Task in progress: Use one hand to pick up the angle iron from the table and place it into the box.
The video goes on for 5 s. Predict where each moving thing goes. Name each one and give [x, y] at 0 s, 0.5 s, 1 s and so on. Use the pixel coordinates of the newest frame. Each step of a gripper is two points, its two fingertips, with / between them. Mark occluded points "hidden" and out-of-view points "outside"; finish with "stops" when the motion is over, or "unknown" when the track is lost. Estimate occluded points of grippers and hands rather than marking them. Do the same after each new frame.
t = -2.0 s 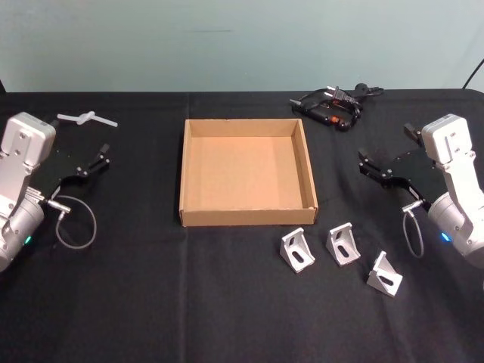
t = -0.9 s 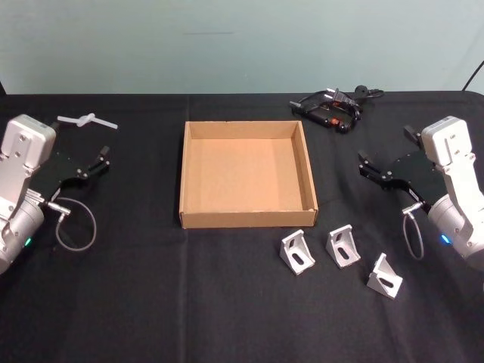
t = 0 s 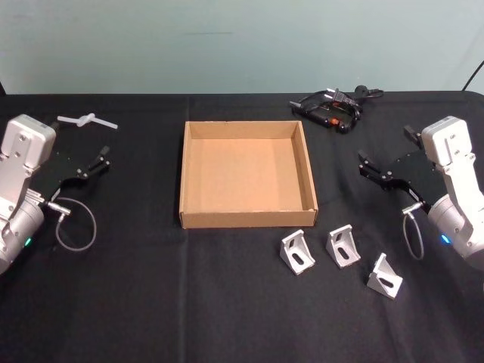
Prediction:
robot's right gripper: [363, 155]/[406, 131] [362, 148]/[405, 123] [365, 168]/[409, 139] [373, 217]/[416, 183] [385, 266]/[423, 226] [383, 290]/[418, 249] [377, 292]/[413, 254] [364, 286]/[398, 250] [354, 276]/[387, 243] [351, 276]/[383, 243] [356, 269]/[377, 248]

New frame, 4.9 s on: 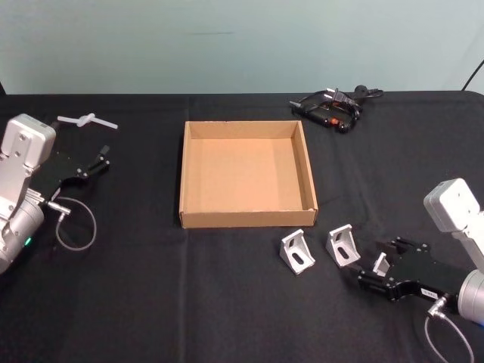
silver angle bracket: [386, 275] [387, 272] [384, 244] [360, 188] [312, 145] [278, 129] [270, 129] [258, 138] [240, 151] stops
robot's right gripper: [354, 271]/[378, 247] [359, 266]/[374, 251] [358, 249]/[374, 234] [330, 179]/[346, 163] [283, 142]/[298, 129] [253, 126]/[267, 114] [245, 131]/[259, 119] [242, 133]/[264, 115] [237, 138]/[270, 112] [245, 143]/[278, 115] [285, 187]/[321, 155]

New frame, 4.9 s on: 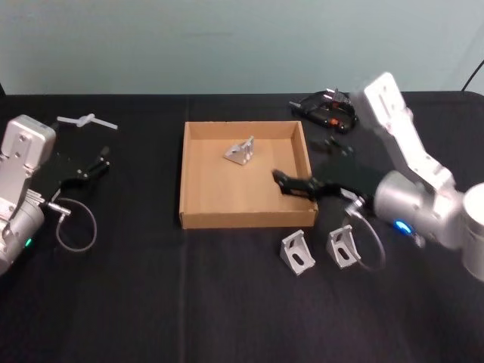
silver angle bracket: [343, 246] [343, 246] [343, 246] [343, 246] [343, 246] [343, 245] [344, 244] [341, 227] [330, 188] [310, 157] [286, 147]
robot's right gripper: [275, 174]/[311, 144] [309, 218]/[347, 189] [323, 237]/[363, 212] [322, 243]/[361, 220] [313, 237]/[352, 215] [315, 236]/[351, 216] [323, 232]/[342, 221] [319, 220]/[337, 209] [309, 171]/[328, 159] [287, 145]/[304, 133] [261, 135]/[277, 124]

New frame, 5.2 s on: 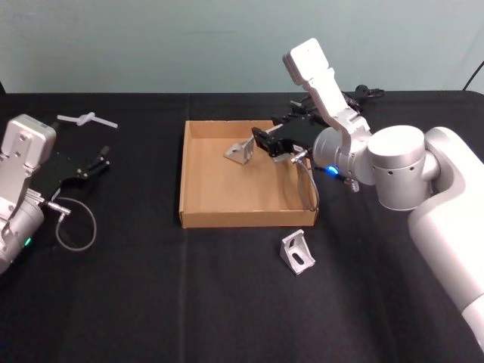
silver angle bracket: [277, 143] [275, 143] [270, 146] [266, 145] stops
robot's right gripper: [256, 132]/[272, 121] [256, 132]/[272, 122] [251, 135]/[277, 118] [247, 139]/[282, 115] [259, 146]/[294, 120] [271, 191]/[307, 161] [275, 228]/[312, 198] [276, 253]/[313, 223] [275, 258]/[313, 230] [268, 251]/[305, 224] [266, 250]/[302, 224]

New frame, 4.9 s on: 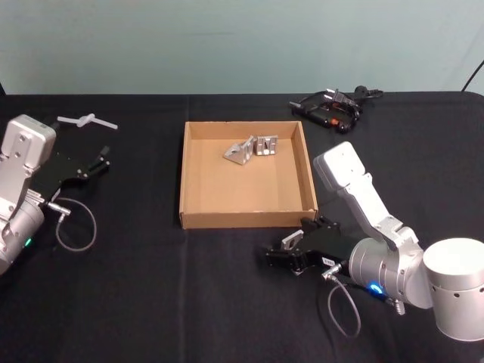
silver angle bracket: [296, 252] [296, 252] [297, 251] [279, 207] [263, 167] [254, 143] [250, 143] [246, 144] [246, 153] [249, 167] [253, 182]
robot's right gripper: [266, 250]/[302, 224] [270, 246]/[297, 227] [275, 242]/[292, 230] [261, 209]/[278, 196] [239, 157]/[257, 144] [235, 133]/[252, 122] [227, 133]/[243, 124] [226, 137]/[242, 128] [222, 139]/[246, 125] [217, 142]/[252, 122] [217, 142]/[252, 122]

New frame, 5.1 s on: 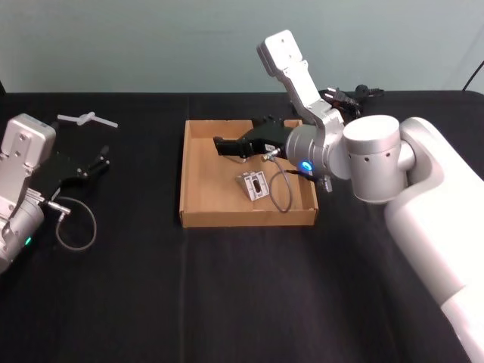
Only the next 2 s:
robot's right gripper: [217, 143]/[253, 123] [240, 147]/[278, 124] [267, 146]/[309, 121] [279, 144]/[324, 121] [279, 144]/[323, 122]

